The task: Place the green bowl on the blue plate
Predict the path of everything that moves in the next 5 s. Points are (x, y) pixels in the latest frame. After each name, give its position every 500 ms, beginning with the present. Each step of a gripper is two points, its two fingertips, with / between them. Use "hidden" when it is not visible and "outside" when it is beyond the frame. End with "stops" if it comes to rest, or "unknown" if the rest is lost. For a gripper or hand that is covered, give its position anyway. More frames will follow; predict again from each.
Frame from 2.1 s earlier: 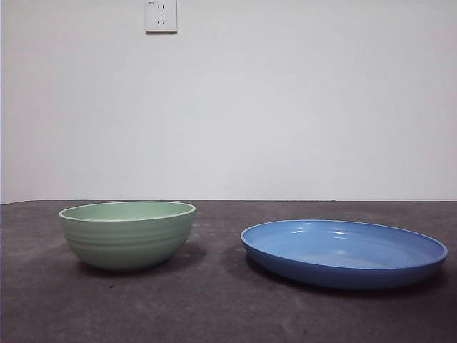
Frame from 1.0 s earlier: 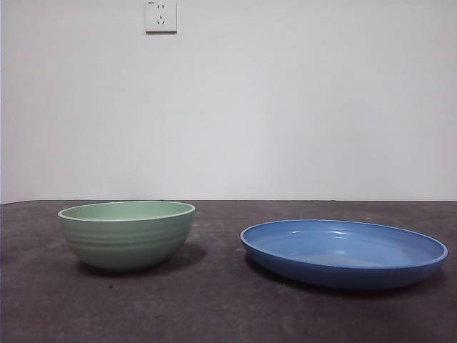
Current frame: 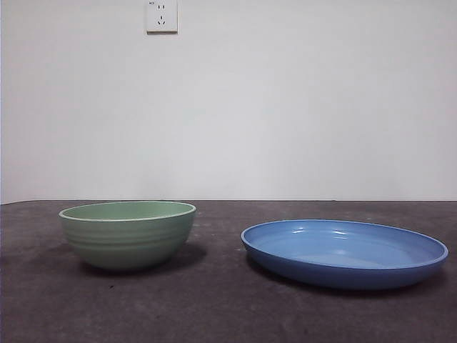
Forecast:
green bowl: (127, 234) (127, 234) (127, 234) (127, 234) (127, 234) (127, 234) (127, 234) (126, 229) (145, 188) (273, 164) (340, 216)
left gripper: outside outside outside (43, 47)/(96, 27) (26, 144)/(96, 96) (41, 206)/(113, 165) (51, 228)/(105, 201) (60, 232)/(87, 219) (81, 189)/(98, 183) (214, 158)/(224, 154) (275, 203)/(287, 199)

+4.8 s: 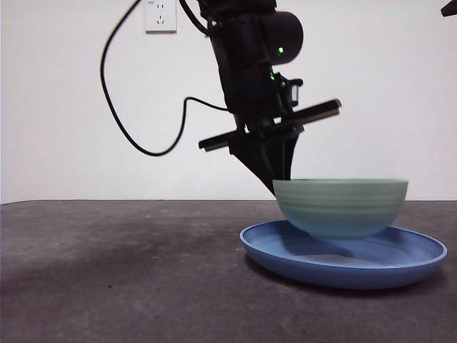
green bowl: (341, 208) (338, 230) (341, 231) (341, 231) (341, 231) (341, 231) (341, 231) (341, 231) (341, 231) (338, 226) (294, 194)
blue plate: (344, 254) (344, 254) (344, 254) (344, 254) (344, 254) (344, 254) (344, 254) (344, 254) (344, 254) (343, 251) (297, 217)
left gripper: (277, 197)/(288, 193) (272, 211)/(286, 208) (255, 166)/(316, 155) (185, 19)/(246, 0) outside outside outside outside outside outside outside
right gripper: (441, 13)/(456, 54) (441, 13)/(456, 54) (441, 13)/(456, 54) (441, 13)/(456, 54) (443, 15)/(456, 56) (423, 17)/(456, 52) (414, 97)/(456, 125) (410, 202)/(456, 226) (403, 235)/(444, 250) (407, 243)/(436, 245) (363, 214)/(386, 211)

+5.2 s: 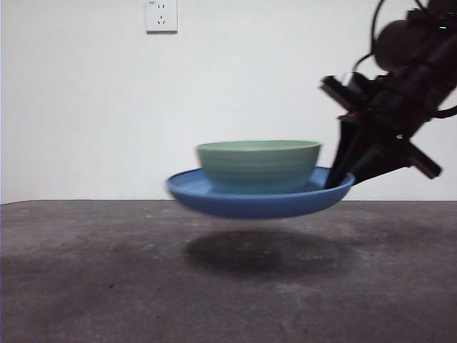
green bowl: (259, 169) (200, 229) (206, 234) stops
blue plate: (261, 191) (201, 256) (205, 260) stops
right gripper: (326, 189)/(348, 186) (280, 246)/(301, 240) (279, 228)/(315, 247) (318, 88)/(391, 119) outside outside outside outside outside outside outside

